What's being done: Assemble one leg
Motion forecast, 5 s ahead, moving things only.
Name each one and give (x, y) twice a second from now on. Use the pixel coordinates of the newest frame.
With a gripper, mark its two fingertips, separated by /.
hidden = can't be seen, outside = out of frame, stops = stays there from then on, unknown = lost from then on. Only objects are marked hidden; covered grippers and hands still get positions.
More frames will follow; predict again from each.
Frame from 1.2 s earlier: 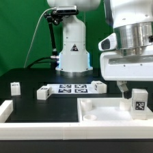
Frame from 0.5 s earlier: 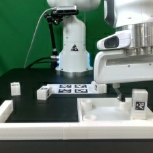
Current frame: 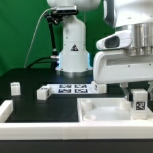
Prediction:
gripper: (131, 101)/(147, 100) (131, 101)/(144, 100) (131, 100)/(141, 101) (136, 99)/(139, 102) (136, 98)/(143, 103) (129, 99)/(152, 101) (124, 101)/outside (125, 102)/(148, 100) (128, 101)/(141, 101) (130, 101)/(141, 102) (136, 100)/(140, 102)

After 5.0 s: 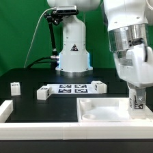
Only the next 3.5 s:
white leg with tags: (137, 104) (138, 104) (138, 104) (138, 104) (138, 104) (135, 104) (123, 104) (119, 104)
white square tabletop: (114, 112) (114, 112) (114, 112) (114, 112) (114, 112) (112, 111) (103, 110) (99, 109)
gripper: (136, 100)/(140, 102) (133, 99)/(144, 103) (127, 100)/outside (125, 102)/outside (132, 101)/(144, 100) (130, 101)/(143, 101) (117, 101)/(129, 102) (108, 99)/(131, 103)

